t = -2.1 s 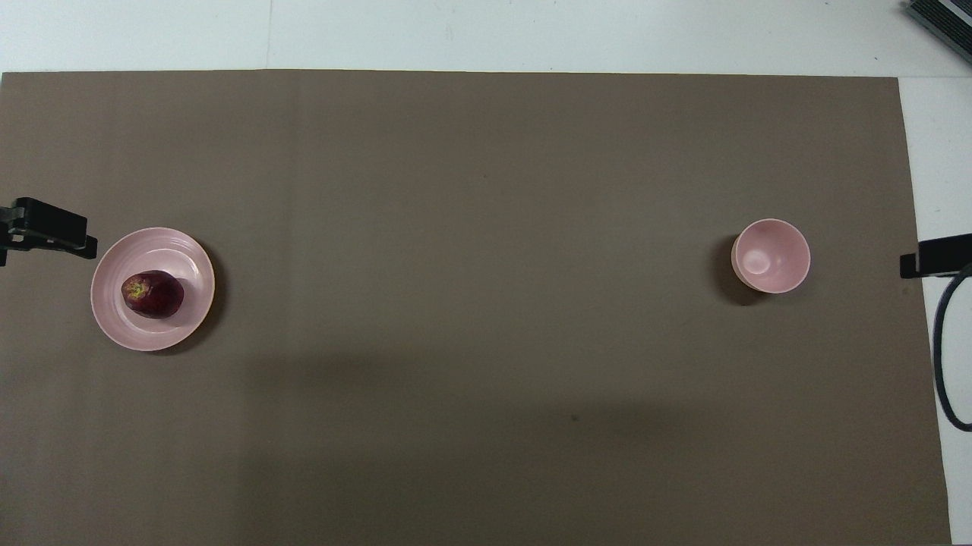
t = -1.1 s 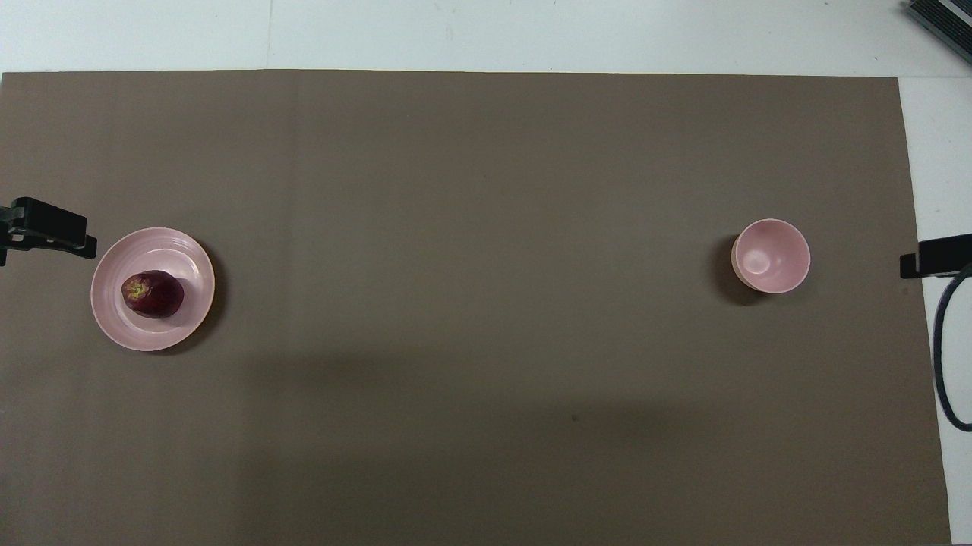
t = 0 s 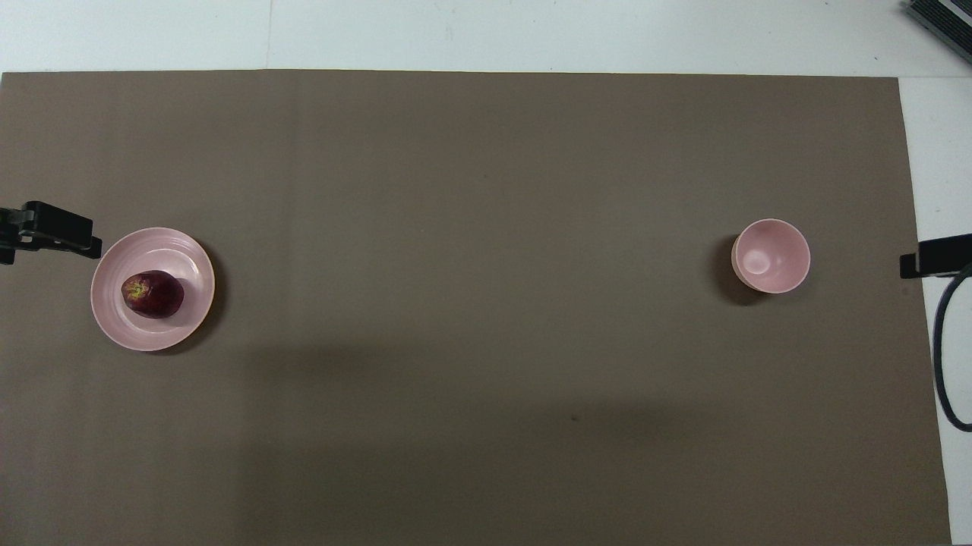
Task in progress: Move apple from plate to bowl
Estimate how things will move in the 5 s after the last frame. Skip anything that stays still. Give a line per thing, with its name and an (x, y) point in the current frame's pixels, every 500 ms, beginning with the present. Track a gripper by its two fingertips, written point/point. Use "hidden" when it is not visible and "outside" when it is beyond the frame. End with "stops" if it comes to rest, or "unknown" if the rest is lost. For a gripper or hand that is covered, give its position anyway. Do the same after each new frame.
dark red apple: (153, 293) (153, 293) (153, 293) (153, 293) (153, 293) (153, 293) (153, 293) (155, 291) (179, 289) (246, 291) (323, 290)
robot's left gripper: (92, 248)/(10, 254) (95, 246)/(21, 247) (125, 258)/(58, 257) (149, 276)/(88, 276) (174, 291)/(119, 291) (182, 288)/(128, 288) (179, 288)/(128, 287) (180, 291)/(138, 290) (196, 278)/(152, 279) (269, 274)/(229, 291) (344, 267)/(317, 306)
robot's right gripper: outside/(908, 267) outside/(908, 267) outside/(908, 267) outside/(908, 267) outside/(908, 267) outside/(908, 267) outside/(908, 267) outside/(908, 267) outside/(889, 273) (881, 289)/(810, 303) (766, 283)/(720, 298)

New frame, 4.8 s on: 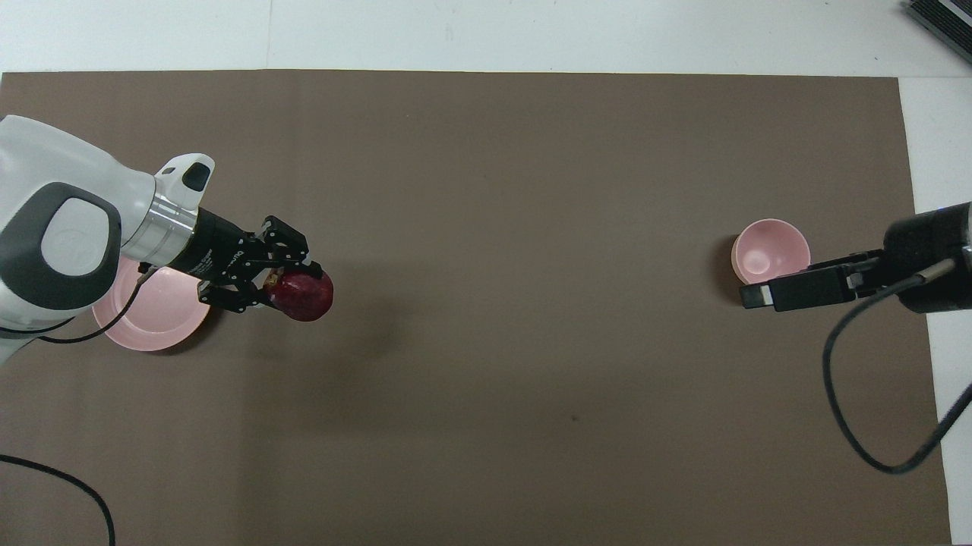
dark red apple: (299, 293) (355, 287) (380, 281) (430, 275) (497, 282) (547, 301) (574, 317) (582, 325) (583, 328) (586, 328) (661, 308)
robot's left gripper: (314, 272)/(280, 301) (369, 261)/(345, 306) (393, 254)/(372, 304) (441, 246)/(424, 299) (508, 250)/(501, 310) (561, 270)/(556, 332) (580, 282)/(574, 345) (588, 290)/(581, 352) (589, 294)/(583, 356) (583, 283)/(575, 363) (534, 270)/(521, 343)
robot's right gripper: (804, 280)/(749, 295) (716, 289)/(683, 302) (657, 295)/(632, 302) (605, 292)/(581, 295) (577, 293)/(551, 294) (574, 298)/(550, 298) (575, 307)/(551, 308) (580, 314)/(558, 315) (578, 319)/(557, 319) (584, 319)/(561, 320) (648, 306)/(619, 310)

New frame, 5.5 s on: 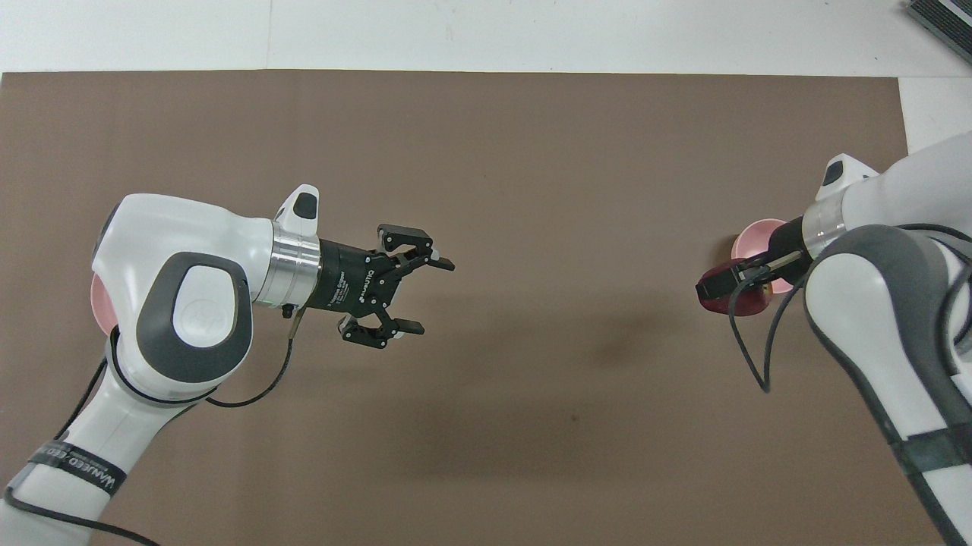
dark red apple: (735, 288) hidden hidden (768, 247) stops
robot's left gripper: (451, 266)/(425, 325) (410, 266)/(366, 310) (351, 246)/(297, 281) (231, 230)/(168, 242) (134, 218)/(59, 211) (109, 230)/(27, 227) (104, 252)/(17, 258) (102, 257)/(16, 264) (106, 259)/(19, 265) (86, 259)/outside (85, 259)/outside
robot's right gripper: (743, 277)/(700, 292) (787, 229)/(743, 260) (794, 213)/(754, 247) (788, 217)/(750, 250) (785, 221)/(749, 254) (787, 220)/(747, 256) (790, 216)/(747, 253) (801, 211)/(744, 233) (857, 236)/(783, 237) (956, 289)/(865, 287) outside/(894, 303)

